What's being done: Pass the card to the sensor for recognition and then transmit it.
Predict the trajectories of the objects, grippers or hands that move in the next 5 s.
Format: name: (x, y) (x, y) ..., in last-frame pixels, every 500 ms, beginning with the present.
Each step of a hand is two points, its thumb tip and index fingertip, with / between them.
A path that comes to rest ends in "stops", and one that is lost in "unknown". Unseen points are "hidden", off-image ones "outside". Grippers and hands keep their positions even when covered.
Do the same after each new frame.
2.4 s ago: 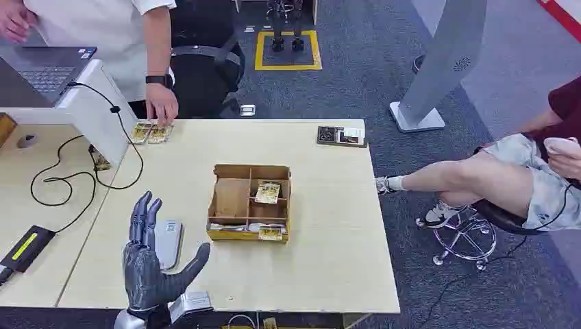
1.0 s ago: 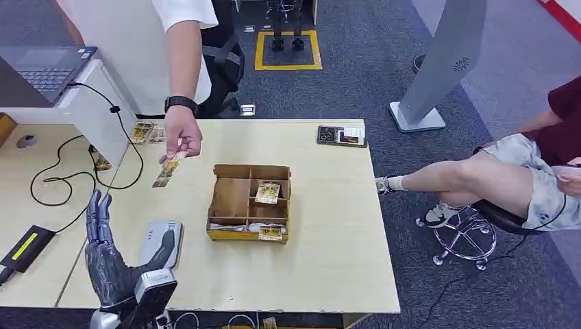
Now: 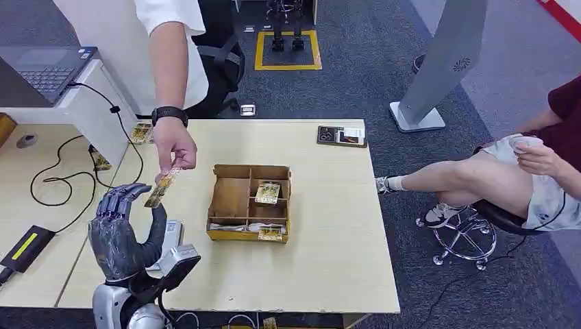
yellow printed card: (162, 188) (166, 195) (169, 195) (155, 202) (146, 214) hidden hidden hidden (169, 206) (161, 182) (150, 141)
white handheld controller: (528, 148) (527, 147) (507, 167) (494, 182) (485, 190) (482, 190) (480, 189) (494, 173) (497, 139) (482, 116) (483, 105)
robot hand: (158, 205)/(149, 187) (155, 202)/(158, 194) (155, 202)/(157, 193) (144, 206)/(144, 199) (137, 215)/(137, 208) (164, 223)/(160, 214) (177, 229)/(173, 220) (178, 231)/(176, 222) (168, 212)/(169, 204) (156, 184)/(156, 177) (153, 153)/(143, 137)
standing person's right-side hand with watch: (177, 164)/(163, 177) (186, 184)/(172, 193) (163, 152)/(155, 161) (180, 137)/(184, 151) (186, 131)/(195, 147) (187, 132)/(196, 147) (188, 132)/(196, 147) (186, 138)/(196, 149) (161, 156)/(173, 170) (165, 165)/(179, 181) (158, 138)/(156, 149)
seated person's hand: (527, 143)/(515, 150) (527, 142)/(514, 149) (508, 164)/(496, 169) (496, 177)/(483, 184) (488, 182)/(475, 191) (485, 182)/(473, 191) (484, 182)/(471, 190) (495, 167)/(483, 173) (499, 134)/(486, 140) (485, 111)/(472, 116) (486, 100)/(472, 105)

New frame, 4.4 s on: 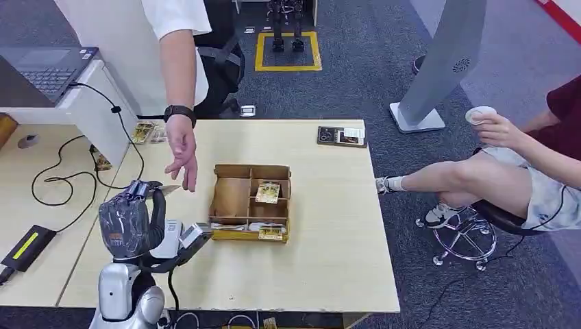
yellow printed card: (163, 191) (150, 144) (152, 129) (160, 127) (159, 143) stops
white handheld controller: (482, 119) (480, 105) (494, 108) (541, 115) (565, 125) (542, 127) (519, 129) (507, 125) (500, 125) (495, 127) (491, 130)
robot hand: (158, 192)/(159, 185) (148, 153)/(144, 144) (173, 154)/(135, 107) (174, 154)/(137, 107) (190, 195)/(145, 150) (203, 226)/(181, 183) (217, 257)/(216, 216) (223, 247)/(232, 204) (227, 240)/(239, 200) (230, 235)/(241, 203) (232, 230)/(243, 205)
standing person's right-side hand with watch: (167, 171)/(185, 188) (159, 143)/(154, 154) (153, 119)/(162, 130) (162, 115)/(170, 127) (171, 121)/(178, 126) (177, 110)/(183, 115) (182, 98)/(188, 105) (197, 63)/(209, 66) (205, 45)/(219, 46) (209, 37)/(221, 40) (213, 30)/(224, 33)
seated person's hand: (486, 114)/(472, 119) (484, 99)/(469, 105) (497, 104)/(483, 108) (544, 110)/(529, 113) (569, 120)/(553, 124) (545, 122)/(530, 128) (520, 125)/(507, 132) (509, 121)/(498, 128) (502, 120)/(492, 128) (498, 122)/(488, 129) (494, 124)/(484, 131)

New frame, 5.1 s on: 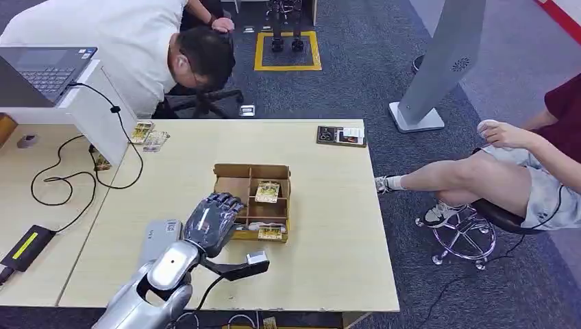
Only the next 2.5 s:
white handheld controller: (490, 130) (491, 127) (491, 127) (492, 124) (499, 116) (491, 109)
robot hand: (232, 229)/(243, 205) (233, 229)/(241, 212) (235, 230)/(241, 214) (231, 231)/(240, 214) (229, 232)/(238, 214) (221, 208)/(226, 200)
standing person's right-side hand with watch: (213, 28)/(224, 32) (203, 46)/(215, 45) (178, 56)/(187, 61) (214, 65)/(220, 70) (235, 96)/(238, 108) (205, 164)/(210, 182)
standing person's left-side hand: outside (216, 81)/(210, 89) (174, 119)/(166, 126) (168, 141)/(166, 152) (161, 59)/(165, 74) (121, 41)/(124, 53)
seated person's hand: (493, 125)/(483, 132) (494, 122)/(482, 129) (494, 122)/(482, 129) (496, 118)/(483, 125) (503, 112)/(489, 117) (495, 105)/(481, 111)

